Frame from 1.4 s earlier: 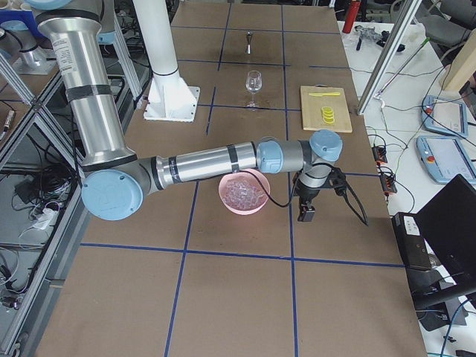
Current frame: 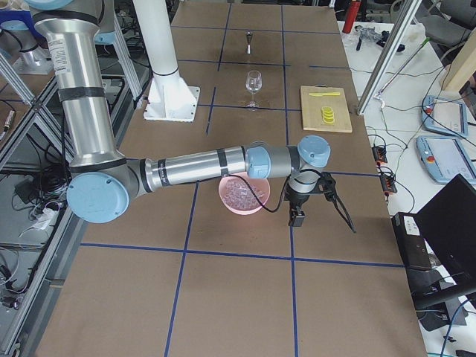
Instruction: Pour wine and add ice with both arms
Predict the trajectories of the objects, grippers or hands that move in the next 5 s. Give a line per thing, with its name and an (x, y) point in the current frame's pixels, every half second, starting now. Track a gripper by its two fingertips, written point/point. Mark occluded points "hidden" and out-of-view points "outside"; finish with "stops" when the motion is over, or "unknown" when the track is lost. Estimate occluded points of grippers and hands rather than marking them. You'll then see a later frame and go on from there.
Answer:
robot's left gripper: outside outside/(278, 2) (278, 9)/(274, 13) (269, 14)/(265, 19) (258, 16)/(254, 21) (245, 21)/(242, 25) (240, 28)/(238, 33) (239, 33)/(238, 39) (242, 32)/(242, 38) (243, 32)/(243, 40) (246, 35)/(246, 42)
robot's right gripper: (286, 201)/(291, 224) (287, 198)/(292, 221) (285, 192)/(290, 215) (285, 185)/(291, 207) (284, 183)/(290, 205) stops

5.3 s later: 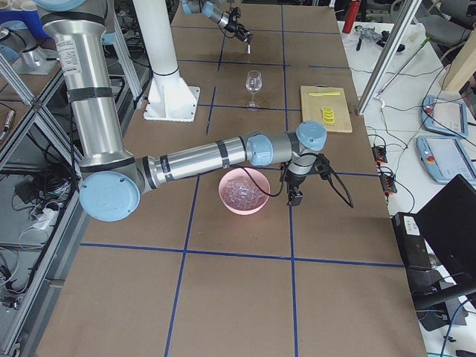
robot's left gripper: (249, 32)/(249, 39) (250, 33)/(250, 41) (250, 35)/(250, 43) (248, 39)/(248, 45) (248, 41)/(248, 46) (248, 41)/(248, 46) (248, 41)/(248, 45) (249, 41)/(249, 43) (250, 39)/(250, 41) (252, 39)/(252, 40) (253, 44)/(253, 46)

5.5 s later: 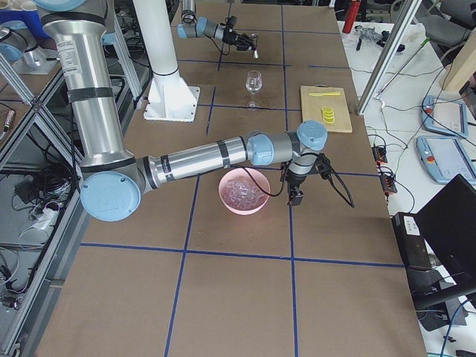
steel jigger: (255, 46) (256, 50) (258, 54) (260, 57) (263, 59) (261, 59) (259, 58) stops
robot's left gripper: (256, 46)/(255, 48) (257, 50)/(256, 52) (258, 53)/(257, 56) (261, 58)/(259, 61) (264, 60)/(262, 63) (261, 62)/(258, 65) stops

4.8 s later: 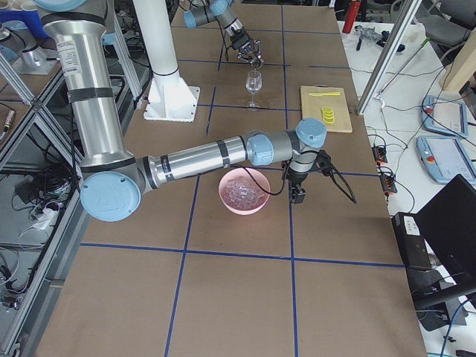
steel jigger: (257, 57) (257, 58) (258, 60) (259, 61) (260, 60) (261, 58) (263, 57) (263, 52) (263, 48) (262, 44) (261, 40)
robot's left gripper: (260, 62)/(256, 64) (260, 62)/(256, 64) (260, 61)/(257, 63) (261, 60)/(258, 62) (261, 61)/(258, 63) (262, 61)/(259, 62) (265, 54)/(262, 56) (265, 51)/(262, 54) (264, 49)/(262, 52) (261, 45)/(259, 48) (258, 39)/(256, 42)

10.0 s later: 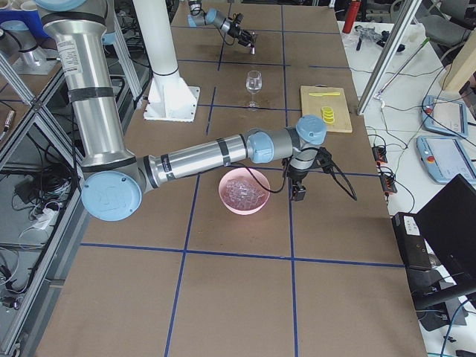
robot's left gripper: (254, 42)/(253, 45) (254, 39)/(251, 45) (250, 41)/(246, 48) (243, 36)/(238, 43) (242, 26)/(235, 34) (246, 19)/(239, 26) (264, 14)/(259, 20) (277, 6)/(275, 12) (279, 5)/(277, 10) stops
robot's right gripper: (285, 178)/(292, 199) (285, 177)/(292, 198) (285, 177)/(293, 198) (285, 177)/(292, 198) (284, 166)/(290, 186) (279, 153)/(283, 172) (262, 163)/(265, 182) (248, 172)/(249, 191) (242, 181)/(242, 198) stops

